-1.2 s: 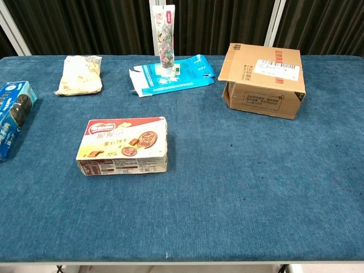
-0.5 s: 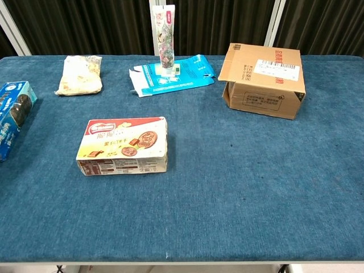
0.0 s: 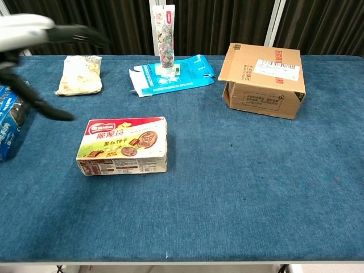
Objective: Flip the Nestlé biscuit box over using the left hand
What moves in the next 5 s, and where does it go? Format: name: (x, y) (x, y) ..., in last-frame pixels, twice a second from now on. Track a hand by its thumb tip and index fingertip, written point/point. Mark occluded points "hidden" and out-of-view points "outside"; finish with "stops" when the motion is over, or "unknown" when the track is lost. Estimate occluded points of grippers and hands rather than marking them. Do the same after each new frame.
Nestlé biscuit box: (123, 146) (123, 146) (123, 146) (124, 143) (130, 121) (144, 93) (154, 94) (157, 101) (148, 100) (140, 98) (137, 98)
left five-fingered robot hand: (73, 118)/(107, 44) (155, 152)/(184, 87) (162, 164)/(180, 106) (162, 164)/(175, 116) (167, 136)/(176, 100) (175, 95)/(180, 60) (170, 80)/(173, 49) (171, 92)/(176, 57) (155, 94)/(161, 51) (137, 99)/(146, 47) (118, 100)/(138, 35)

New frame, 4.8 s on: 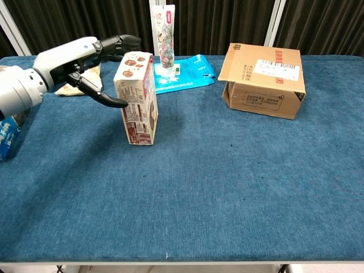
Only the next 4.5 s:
Nestlé biscuit box: (137, 97) (136, 98) (136, 98) (136, 98) (137, 96) (146, 84) (168, 79) (169, 104) (164, 114) (162, 118)
left five-fingered robot hand: (126, 105)/(140, 46) (108, 93)/(137, 20) (119, 88)/(156, 22) (138, 102)/(170, 48) (136, 104)/(163, 58) (141, 88)/(160, 50) (158, 82)/(165, 44) (157, 113)/(163, 70) (137, 125)/(148, 72) (97, 102)/(112, 43)

